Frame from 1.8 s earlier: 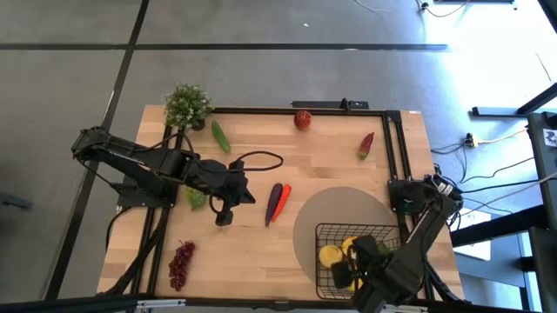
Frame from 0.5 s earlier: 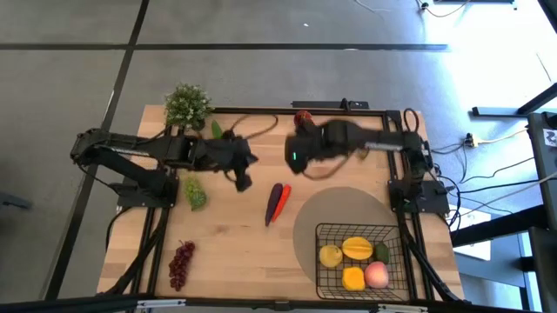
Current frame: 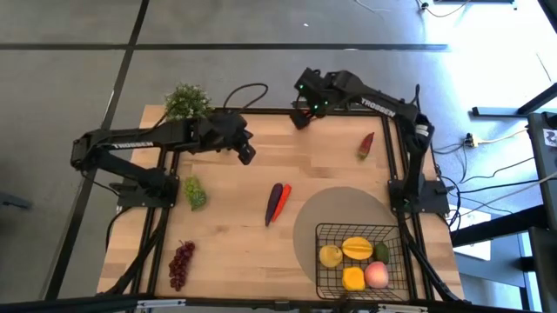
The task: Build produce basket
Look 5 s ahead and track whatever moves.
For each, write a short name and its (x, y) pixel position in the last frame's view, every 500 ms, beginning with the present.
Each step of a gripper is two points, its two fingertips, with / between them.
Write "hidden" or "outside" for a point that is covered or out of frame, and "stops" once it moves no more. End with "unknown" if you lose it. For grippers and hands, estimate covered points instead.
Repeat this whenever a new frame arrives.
robot's left gripper: (253, 134)/(253, 134) (251, 120)/(252, 120) stops
robot's right gripper: (300, 122)/(317, 112) (293, 118)/(309, 113) (296, 116)/(313, 113) (294, 120)/(312, 118) (293, 121)/(311, 123) (292, 122)/(310, 124) (294, 120)/(312, 122) (295, 120)/(313, 122) (295, 120)/(313, 122) (297, 121)/(307, 123) (297, 123)/(307, 124)

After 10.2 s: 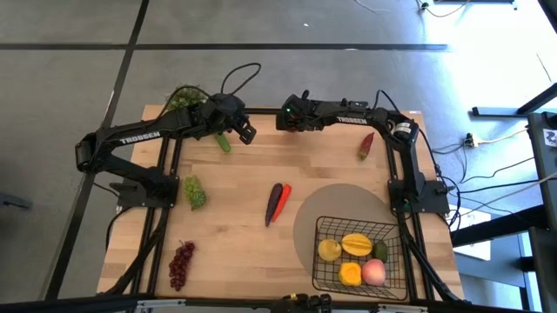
red pomegranate: (294, 123) (294, 123) (294, 123) (293, 123) (292, 123) (297, 136) (295, 149) (294, 173) (309, 205) (327, 237) (332, 258)
robot's left gripper: (249, 116)/(249, 116) (249, 116)/(249, 116) (249, 116)/(249, 116) (249, 116)/(249, 116) (249, 116)/(249, 116) (249, 116)/(249, 116) (253, 123)/(253, 123) (248, 135)/(248, 135) (246, 164)/(246, 164) (246, 178)/(246, 178) (246, 181)/(246, 181)
robot's right gripper: (287, 125)/(300, 126) (286, 126)/(299, 126) (286, 126)/(299, 126) (287, 123)/(300, 119) (287, 129)/(300, 124) (294, 141)/(308, 134) (290, 155)/(304, 147) (293, 182)/(304, 172) (312, 216)/(319, 200) (328, 248)/(341, 234) (331, 270)/(344, 258)

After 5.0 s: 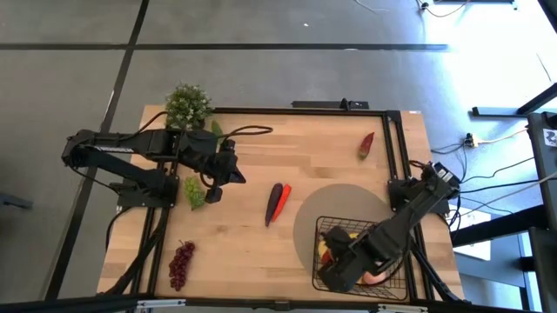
red pomegranate: (332, 258) (331, 264) (329, 267) (327, 267) (327, 266) (327, 266) (326, 264) (325, 263) (327, 265) (330, 268) (330, 270)
robot's left gripper: (246, 181)/(246, 181) (246, 181)/(246, 181) (246, 181)/(246, 181) (246, 181)/(246, 181) (246, 182)/(246, 182) (242, 194)/(242, 194) (246, 183)/(246, 183) stops
robot's right gripper: (331, 270)/(344, 258) (329, 276)/(341, 264) (327, 281)/(340, 268) (323, 278)/(337, 265) (323, 278)/(337, 265) (323, 278)/(337, 265) (321, 275)/(335, 262) (320, 274)/(333, 261) (321, 273)/(335, 260) (319, 273)/(337, 259) (319, 242)/(340, 230)

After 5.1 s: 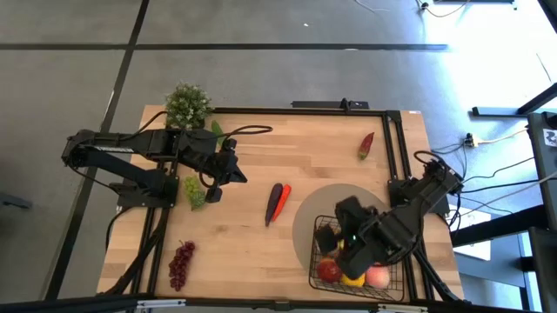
robot's left gripper: (247, 181)/(247, 181) (248, 181)/(248, 181) (231, 177)/(231, 177) (221, 169)/(221, 169) (224, 160)/(224, 160) (221, 149)/(221, 149) (226, 157)/(226, 157) (229, 153)/(229, 153) (225, 148)/(225, 148) stops
robot's right gripper: (319, 227)/(342, 217) (307, 215)/(329, 204) (299, 194)/(321, 184) (288, 181)/(307, 167) (290, 173)/(305, 156) (286, 167)/(295, 148) (281, 164)/(297, 151) (275, 178)/(296, 174) (272, 193)/(294, 193) (260, 197)/(281, 202) (257, 197)/(276, 203)

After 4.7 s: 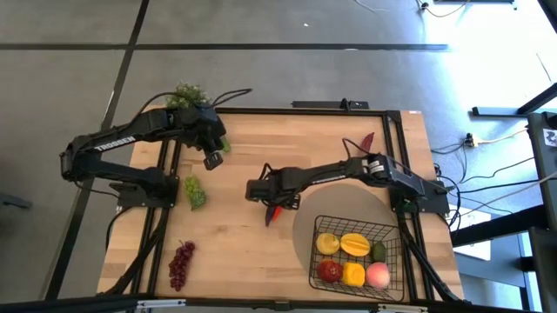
purple eggplant: (272, 203) (270, 203) (270, 203) (270, 203) (268, 203) (267, 204) (271, 205) (282, 207) (300, 217) (317, 231) (328, 249)
robot's right gripper: (258, 198)/(279, 203) (255, 196)/(274, 202) (255, 196)/(275, 201) (257, 196)/(277, 201) (262, 197)/(273, 200) (265, 198)/(270, 200) (268, 200)/(274, 200) (277, 199)/(283, 199) (291, 211)/(297, 209) (302, 236)/(308, 232) (318, 263)/(322, 258)

